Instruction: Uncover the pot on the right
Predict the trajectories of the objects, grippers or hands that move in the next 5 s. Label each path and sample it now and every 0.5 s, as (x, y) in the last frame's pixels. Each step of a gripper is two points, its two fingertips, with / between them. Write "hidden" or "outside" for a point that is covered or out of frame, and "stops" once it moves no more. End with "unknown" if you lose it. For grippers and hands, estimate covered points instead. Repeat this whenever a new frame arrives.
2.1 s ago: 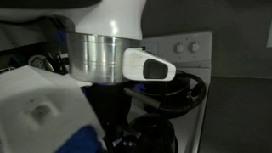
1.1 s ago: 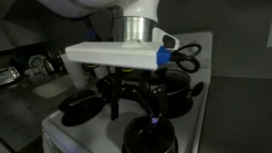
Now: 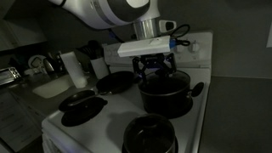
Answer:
glass pot lid: (164, 82) (164, 82) (164, 82) (164, 82) (164, 82) (164, 82) (164, 82) (162, 83) (158, 84) (147, 84) (129, 88)
gripper: (169, 82)/(147, 83) (172, 76)/(154, 71) (174, 73)/(159, 69) (171, 78)/(159, 73) (164, 81)/(153, 76) (167, 81)/(156, 75) (166, 79)/(159, 75) (165, 78)/(160, 76) (159, 79)/(153, 77) (150, 77)/(143, 76) (134, 81)/(127, 80)

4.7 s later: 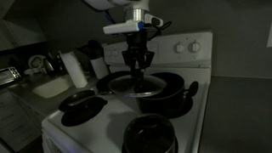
glass pot lid: (137, 85) (123, 90) (112, 96) (101, 103) (89, 112) (74, 122) (58, 132) (70, 133) (89, 132) (104, 128) (108, 124)
gripper: (142, 78)/(134, 77) (128, 83)/(121, 82) (115, 86)/(108, 85) (108, 94)/(100, 94) (94, 102)/(86, 102) (77, 114)/(70, 114) (66, 120)/(59, 119) (74, 126)/(66, 124) (93, 125)/(86, 123) (106, 120)/(99, 119) (109, 117)/(103, 116)

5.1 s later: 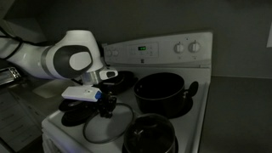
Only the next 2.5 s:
gripper: (110, 116)/(103, 115) (111, 115)/(105, 113) (111, 116)/(101, 112) (102, 123)/(89, 117) (81, 126)/(70, 120) (66, 123)/(58, 117)

